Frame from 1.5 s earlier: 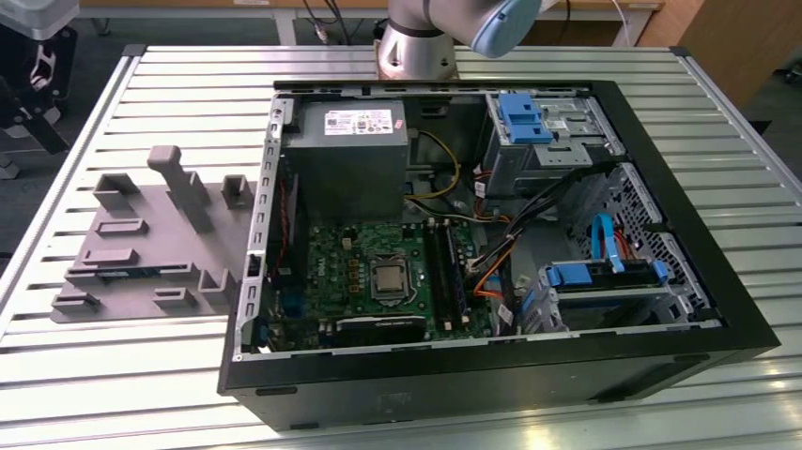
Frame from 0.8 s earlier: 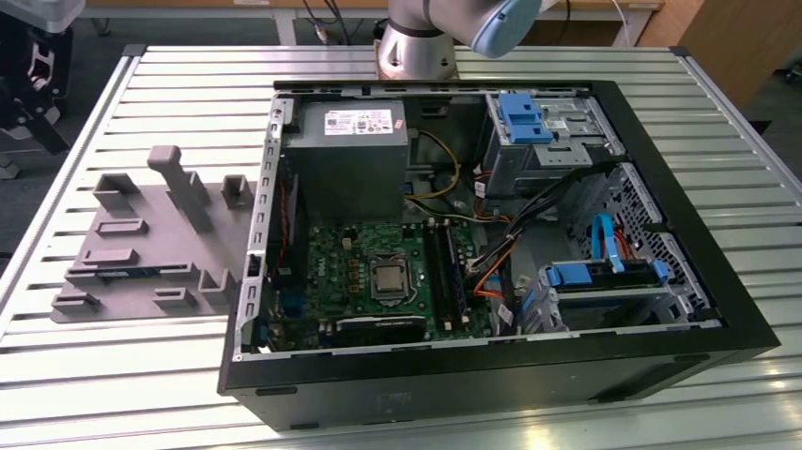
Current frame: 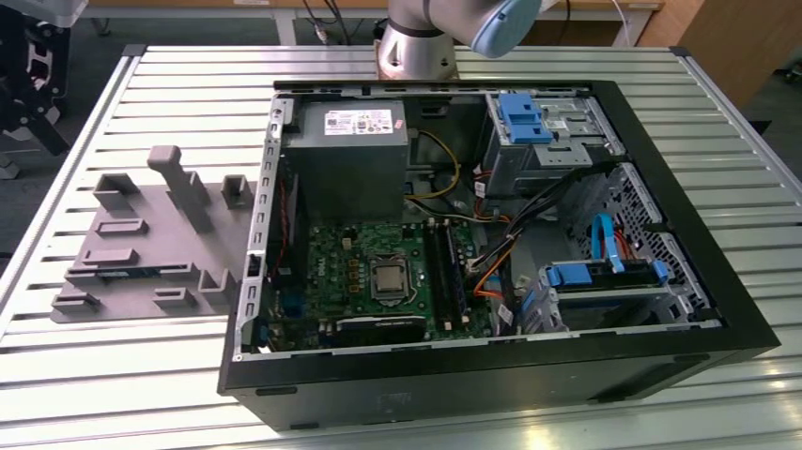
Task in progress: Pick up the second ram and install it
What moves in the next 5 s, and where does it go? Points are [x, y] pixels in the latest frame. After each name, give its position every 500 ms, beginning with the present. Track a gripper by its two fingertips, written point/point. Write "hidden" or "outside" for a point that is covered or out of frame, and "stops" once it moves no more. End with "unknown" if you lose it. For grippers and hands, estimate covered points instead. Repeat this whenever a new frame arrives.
gripper: [58, 167]/[57, 168] [58, 167]/[57, 168] [58, 167]/[57, 168] [57, 168]/[56, 168] [56, 169]/[56, 169] [56, 170]/[56, 170] [56, 170]/[56, 171] [56, 171]/[56, 171] [61, 166]/[52, 177] [62, 169]/[53, 181] [64, 168]/[47, 191]

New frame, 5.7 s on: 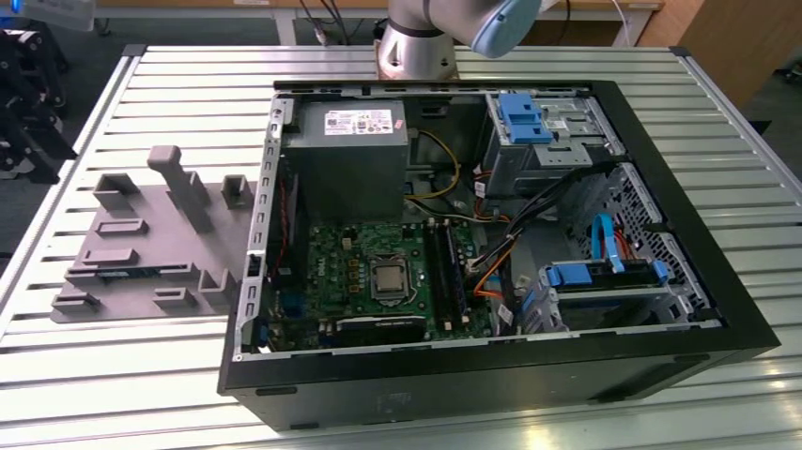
gripper: [65, 176]/[51, 199] [64, 181]/[50, 205] [66, 187]/[51, 211] [65, 188]/[52, 211] [69, 188]/[52, 218] [73, 194]/[57, 223] [76, 197]/[60, 226] [76, 197]/[60, 227] [76, 201]/[60, 230] [77, 207]/[62, 236] [79, 212]/[64, 241]

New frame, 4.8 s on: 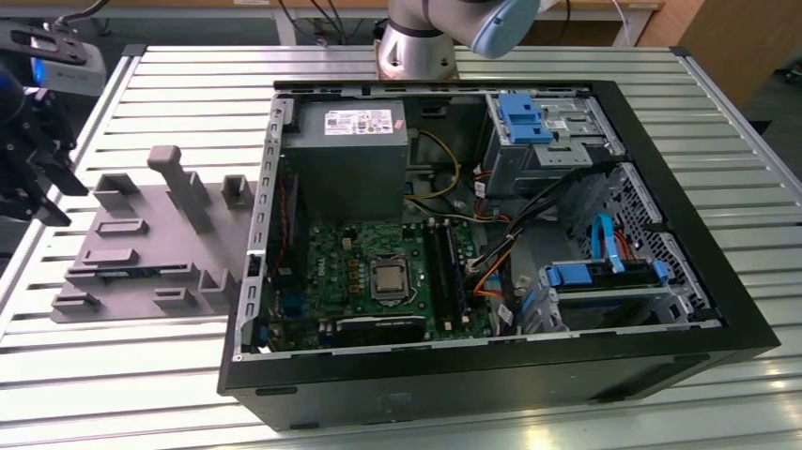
gripper: [78, 210]/[63, 239] [82, 215]/[67, 244] [83, 217]/[68, 246] [84, 219]/[70, 247] [88, 222]/[73, 251] [92, 227]/[78, 256] [93, 229]/[79, 257] [94, 230]/[81, 258] [102, 239]/[90, 267] [106, 243]/[95, 271] [110, 247]/[99, 274]

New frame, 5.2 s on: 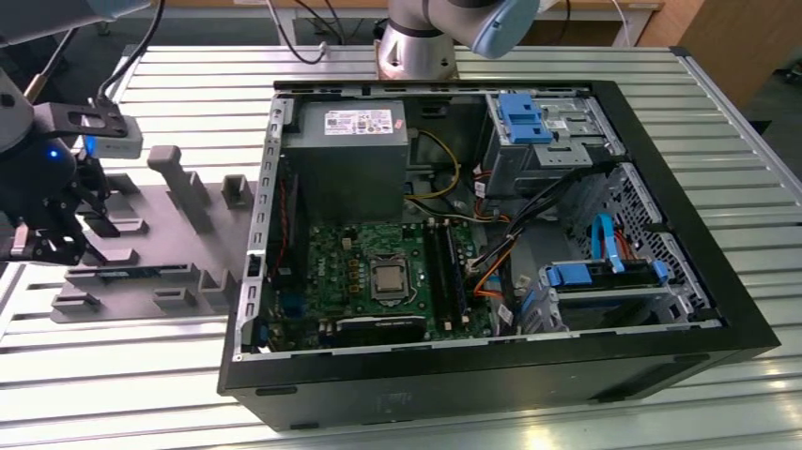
gripper: [111, 249]/[100, 276] [112, 250]/[101, 277] [113, 252]/[103, 279] [116, 256]/[106, 283] [120, 259]/[110, 286] [123, 262]/[113, 288] [126, 264]/[116, 291] [127, 265]/[118, 292] [127, 269]/[120, 289] stops

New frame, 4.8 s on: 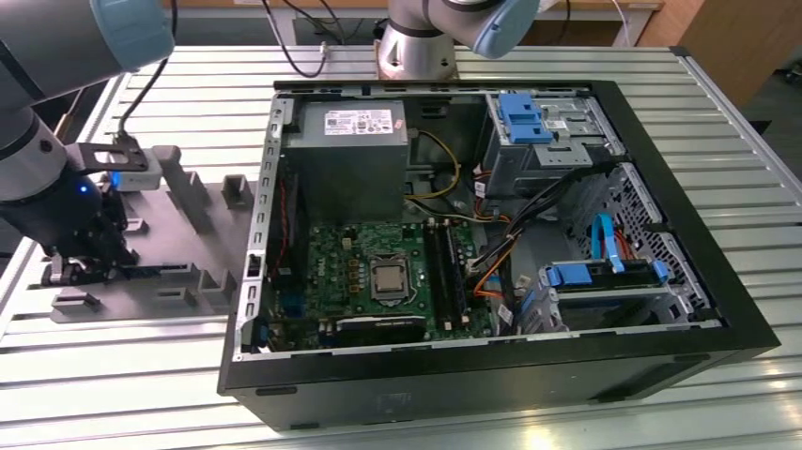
RAM stick: [130, 273] [130, 273] [130, 272] [130, 271] [130, 269] [130, 269] [130, 269] [128, 266] [125, 263] [122, 259] [118, 256]
gripper: [129, 272]/[122, 291] [129, 275]/[124, 289] [129, 276]/[125, 289] [129, 276]/[125, 289] [128, 280]/[126, 286] [128, 281]/[127, 285] [128, 281]/[127, 285] [125, 279]/[124, 283] [121, 276]/[120, 279] [117, 272]/[116, 275] [113, 268]/[112, 271]

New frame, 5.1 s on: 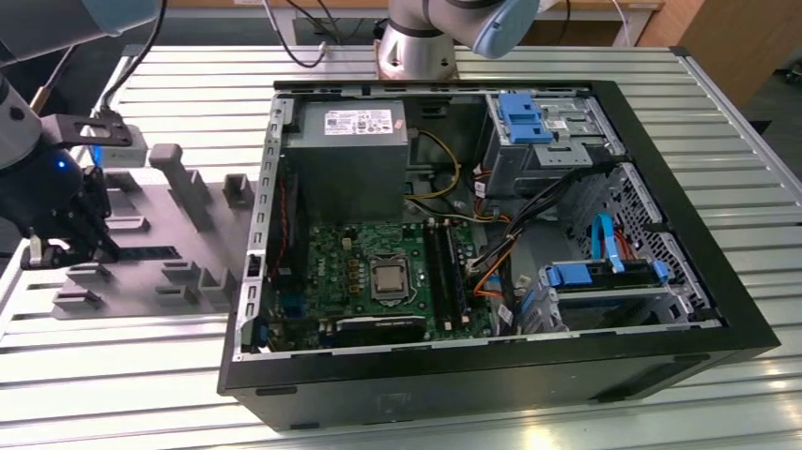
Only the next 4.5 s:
RAM stick: [118, 255] [116, 253] [114, 252] [113, 250] [108, 245] [104, 240] [101, 236] [99, 234] stops
gripper: [112, 267]/[111, 271] [111, 267]/[110, 270] [111, 266]/[109, 269] [107, 263]/[106, 266] [102, 258]/[101, 261] [97, 254]/[96, 257] [93, 250]/[92, 253] stops

